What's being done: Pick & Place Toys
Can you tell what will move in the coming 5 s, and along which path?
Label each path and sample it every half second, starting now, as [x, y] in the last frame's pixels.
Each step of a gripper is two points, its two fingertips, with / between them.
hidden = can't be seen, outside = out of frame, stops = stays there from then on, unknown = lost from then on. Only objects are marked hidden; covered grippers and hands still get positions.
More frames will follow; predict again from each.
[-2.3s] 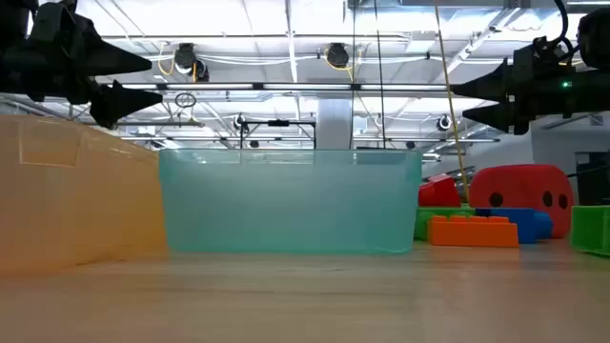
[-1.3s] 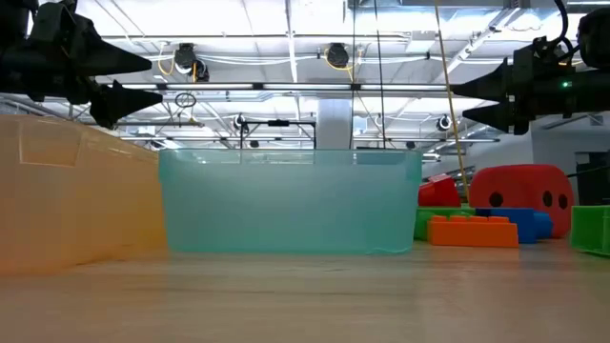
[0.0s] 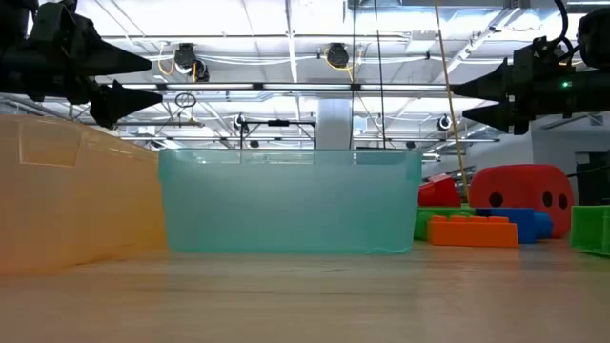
robot's right gripper: [457, 108]/[465, 125] [457, 108]/[465, 125] [457, 108]/[465, 125] [457, 108]/[465, 125] [457, 108]/[465, 125] [459, 90]/[460, 132] [459, 90]/[460, 131] [455, 107]/[463, 140] [425, 70]/[429, 101] [383, 175]/[392, 174] [403, 221]/[409, 211]

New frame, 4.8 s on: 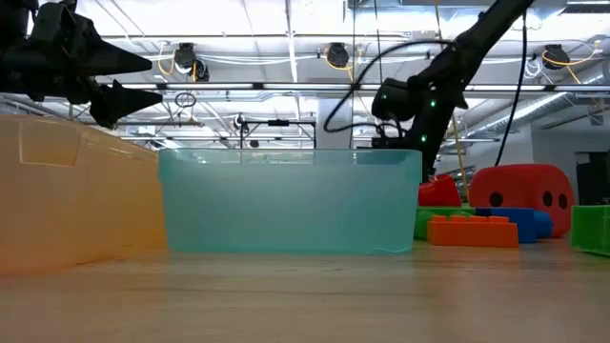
robot's right gripper: [403, 211]/[408, 203] [408, 221]/[411, 214] [404, 195]/[404, 193] [394, 163]/[394, 162] [400, 198]/[409, 193] [408, 219]/[415, 214] [416, 205]/[413, 201] [386, 157]/[383, 169] [408, 208]/[415, 205] [417, 226]/[421, 221] [415, 215]/[416, 211]

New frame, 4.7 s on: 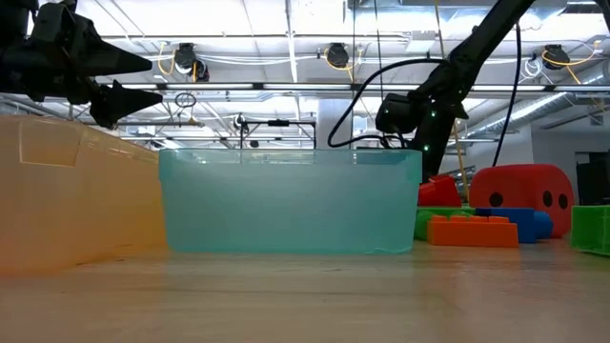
white card box: hidden hidden [377, 138] [352, 112] [337, 98] [321, 84] [300, 77] [256, 103] [212, 128] hidden hidden
robot's left gripper: [163, 98]/[152, 66] [163, 97]/[152, 66] [163, 75]/[155, 33] [173, 84]/[175, 44] [250, 77]/[269, 48] [282, 81]/[304, 53] [290, 81]/[306, 49] [291, 69]/[294, 63] [215, 108]/[218, 104] [198, 170]/[203, 167] [192, 186]/[208, 175]
robot's right gripper: [418, 226]/[421, 222] [404, 184]/[405, 181] [385, 138]/[384, 131] [360, 116]/[359, 105] [339, 116]/[339, 96] [331, 97]/[334, 76] [316, 85]/[320, 64] [320, 85]/[326, 64] [359, 76]/[363, 63] [354, 59]/[360, 47] [354, 62]/[360, 50]

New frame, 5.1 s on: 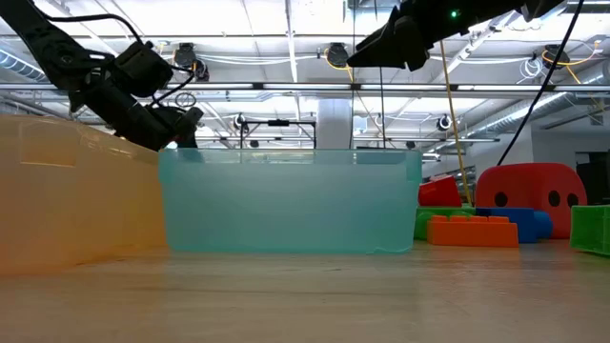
grey-white card box: hidden hidden hidden hidden hidden hidden hidden hidden [339, 101] [339, 99] [306, 103]
robot's left gripper: [192, 183]/[211, 170] [190, 147]/[210, 127] [195, 134]/[212, 109] [193, 133]/[211, 109] [195, 132]/[213, 109] [195, 132]/[213, 108] [194, 135]/[213, 111] [226, 120]/[237, 91] [279, 99]/[286, 66] [325, 111]/[339, 79] [332, 101]/[335, 95]
robot's right gripper: [354, 60]/[360, 48] [353, 65]/[362, 56] [375, 175]/[380, 173] [367, 217]/[370, 213] [380, 195]/[384, 187] [389, 218]/[388, 212] [401, 219]/[401, 215] [384, 160]/[385, 151] [351, 113]/[353, 96] stops

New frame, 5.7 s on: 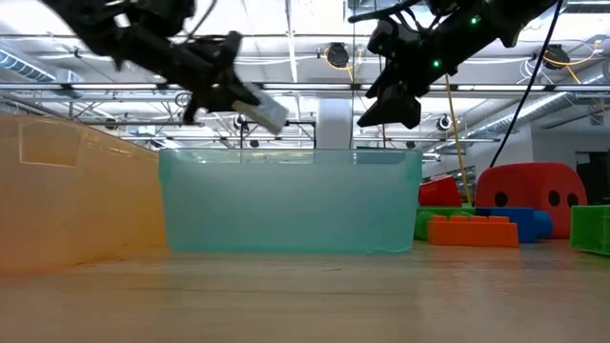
robot's left gripper: [254, 108]/[258, 104] [198, 156]/[203, 152] [204, 183]/[209, 179] [202, 189]/[216, 178] [202, 169]/[216, 156] [201, 136]/[212, 120] [201, 126]/[211, 110] [201, 124]/[211, 108] [201, 125]/[211, 108] [198, 130]/[209, 114] [176, 139]/[189, 125]
robot's right gripper: [365, 120]/[371, 96] [362, 116]/[369, 93] [359, 115]/[364, 93] [358, 115]/[364, 94] [347, 116]/[349, 104] [316, 121]/[316, 123] [272, 198]/[273, 197] [258, 187]/[258, 187] [249, 206]/[249, 206] [254, 206]/[254, 206] [297, 149]/[297, 149]

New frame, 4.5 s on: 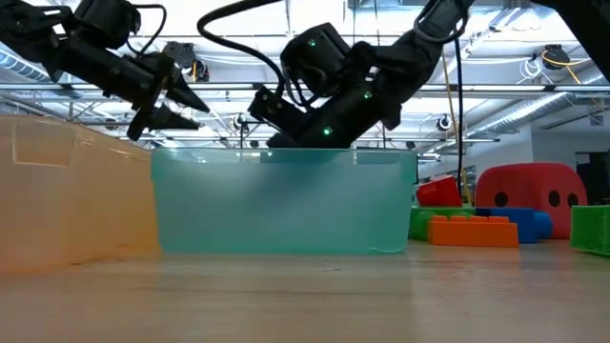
robot's left gripper: [200, 128]/[210, 111] [176, 139]/[189, 125] stops
robot's right gripper: [252, 206]/[252, 206] [293, 150]/[293, 150] [346, 194]/[346, 194] [345, 194]/[345, 194] [351, 182]/[351, 182] [385, 211]/[385, 211] [366, 186]/[366, 185] [372, 207]/[366, 202] [377, 225]/[372, 216] [366, 193]/[366, 177] [375, 209]/[373, 200]

